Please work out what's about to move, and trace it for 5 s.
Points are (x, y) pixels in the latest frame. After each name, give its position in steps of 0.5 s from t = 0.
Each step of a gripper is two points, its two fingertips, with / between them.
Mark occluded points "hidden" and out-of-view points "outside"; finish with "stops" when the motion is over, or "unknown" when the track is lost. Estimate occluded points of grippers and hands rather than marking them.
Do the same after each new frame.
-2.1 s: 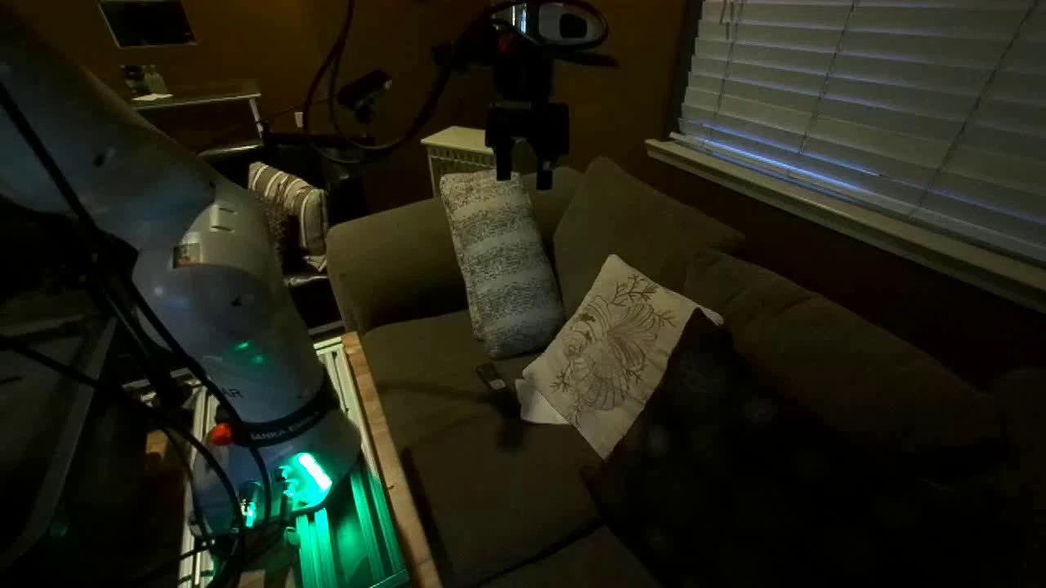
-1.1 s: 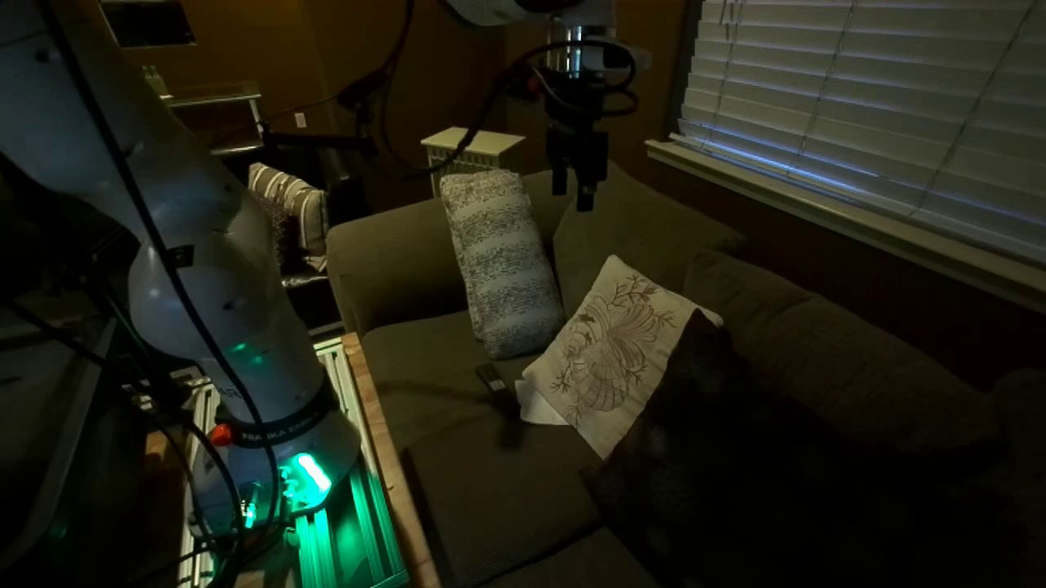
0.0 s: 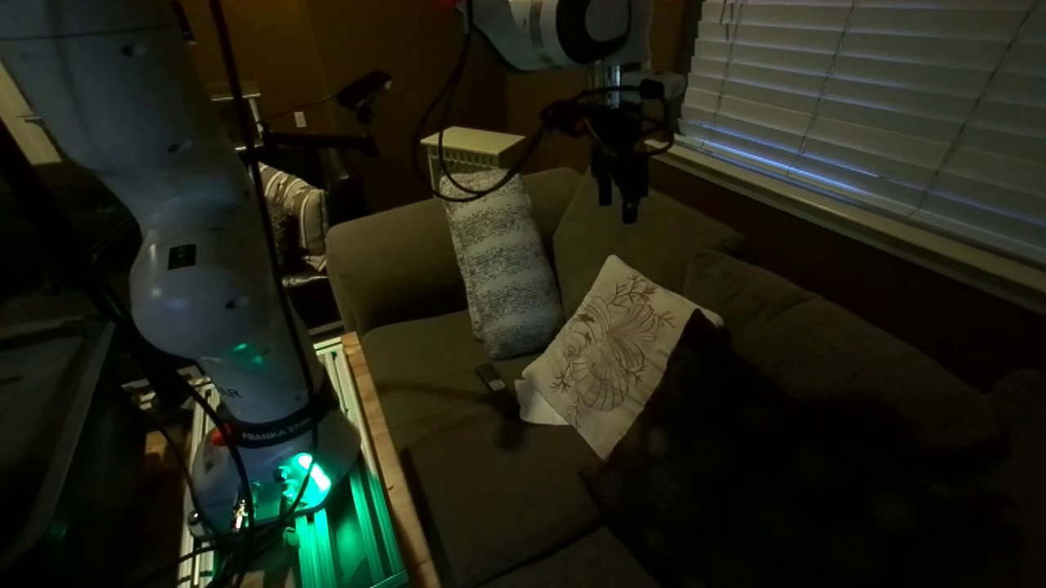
gripper: (631, 221)/(608, 206) (642, 235)/(616, 221) (676, 256)/(648, 241) (674, 273)/(653, 253) (678, 276)/(658, 256) (672, 289)/(658, 269) (675, 300)/(663, 278) (678, 309)/(668, 287) (677, 312)/(671, 299) (673, 299)/(672, 298) (665, 276)/(665, 276)

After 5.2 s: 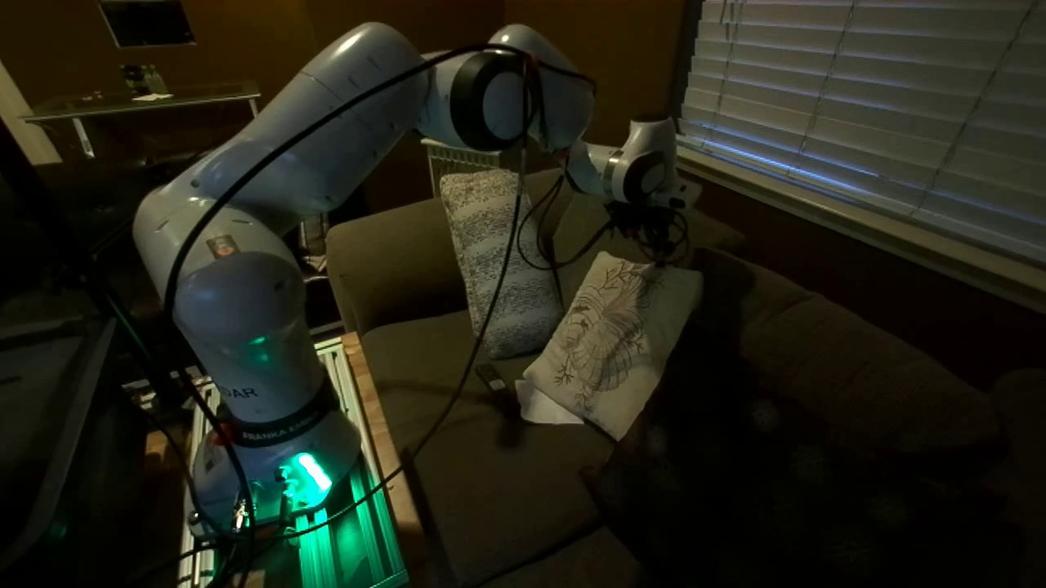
white embroidered pillow: (615, 340) (610, 333) (605, 326) (600, 318) (587, 314) (575, 322) (567, 332) (557, 334) (555, 343) (542, 358) (534, 379)
gripper: (661, 265)/(660, 265) (649, 246)/(649, 245) (621, 237)/(621, 236) (614, 237)/(614, 236) (593, 231)/(593, 230) (584, 237)/(584, 236) (573, 246)/(573, 245) (562, 250)/(562, 249) (555, 260)/(555, 259) (545, 257)/(544, 257) (542, 288)/(542, 287)

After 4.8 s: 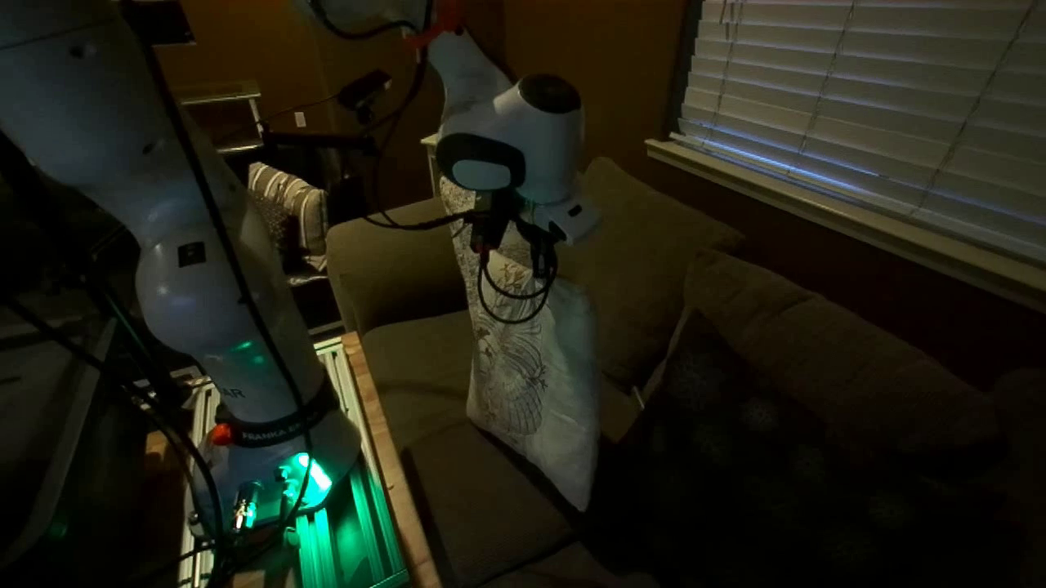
white embroidered pillow: (533, 374) (535, 386) (536, 397) (545, 419) (582, 468) (608, 499) (610, 515) (625, 530) (666, 546) (700, 552) (703, 552)
gripper: (540, 275)/(540, 274) (542, 293)/(542, 292) (538, 304)/(538, 303) (561, 336)/(561, 336) (603, 373)/(603, 372) (619, 414)/(619, 413) (622, 422)/(622, 421) (630, 446)/(629, 445) (703, 466)/(702, 464) (726, 457)/(725, 456) (753, 500)/(752, 498)

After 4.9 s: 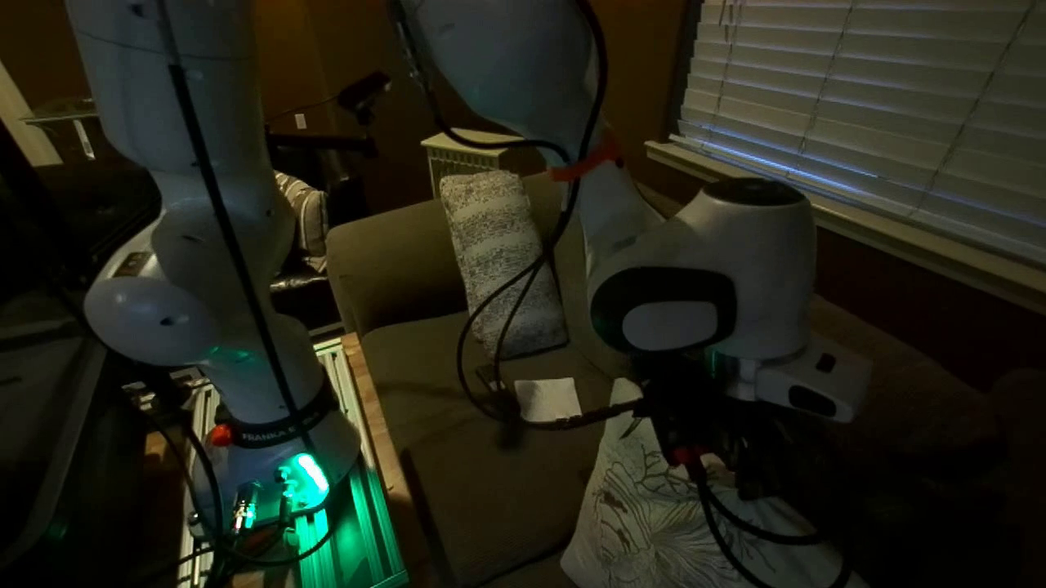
gripper: (748, 492)/(748, 490) (769, 512)/(765, 505) (803, 496)/(776, 458) (797, 453)/(769, 399) (798, 458)/(770, 404) (813, 433)/(784, 382) (806, 427)/(780, 381) (813, 435)/(788, 391) (789, 433)/(774, 403) (782, 394)/(777, 386) (761, 342)/(760, 341)

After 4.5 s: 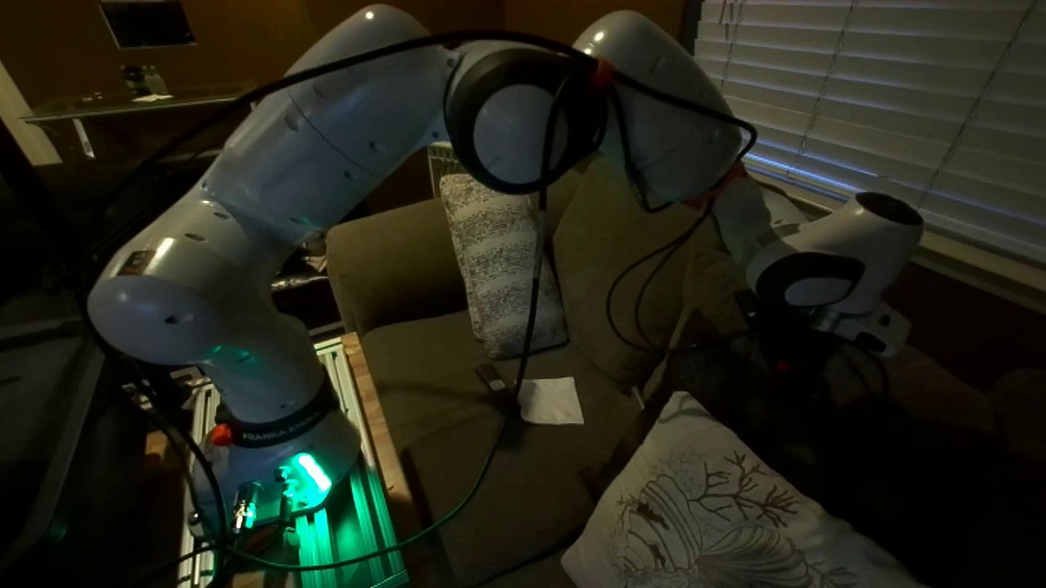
dark patterned pillow: (735, 477) (735, 477) (735, 477) (736, 477) (736, 478) (737, 478) (738, 477) (738, 466) (731, 448) (721, 435) (713, 424)
gripper: (783, 398)/(777, 388) (761, 343)/(761, 342) (811, 381)/(796, 361) (807, 419)/(782, 380) (785, 437)/(764, 400) (782, 428)/(772, 408) (776, 419)/(775, 416) (773, 407)/(772, 404) (756, 381)/(755, 379) (736, 356)/(735, 353) (731, 351)/(730, 349)

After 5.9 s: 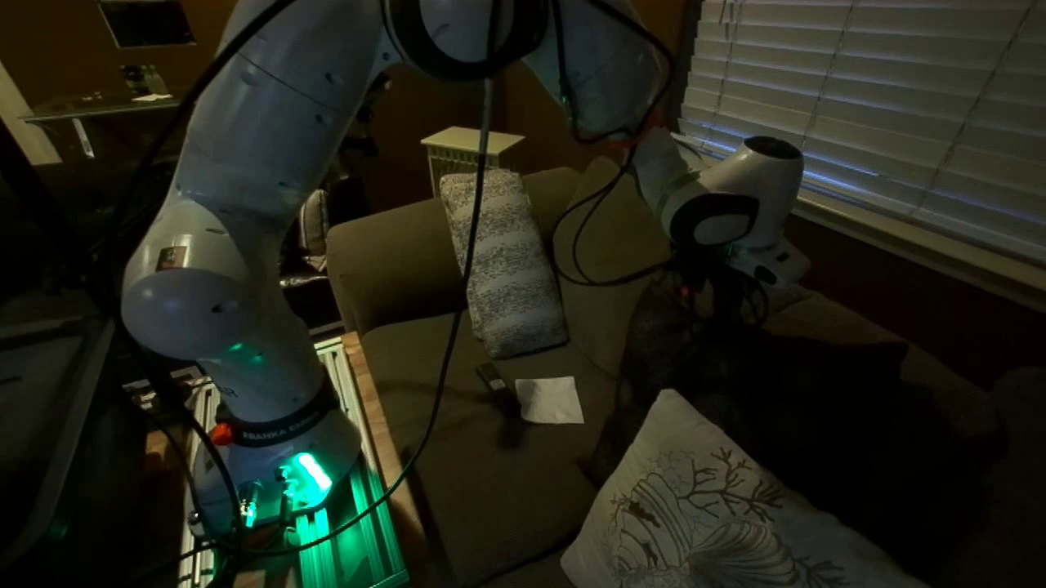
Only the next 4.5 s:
white embroidered pillow: (719, 547) (719, 547) (722, 547) (727, 545) (731, 544) (739, 544) stops
dark patterned pillow: (708, 416) (700, 403) (690, 387) (684, 381) (675, 371) (659, 352) (655, 346) stops
gripper: (718, 336)/(718, 333) (710, 312)/(710, 309) (700, 288)/(700, 285) (692, 282)/(692, 279) (676, 279)/(677, 277) (657, 253)/(657, 250) (649, 250)/(650, 247) (644, 262)/(644, 259) (652, 259)/(652, 256) (654, 259)/(654, 257)

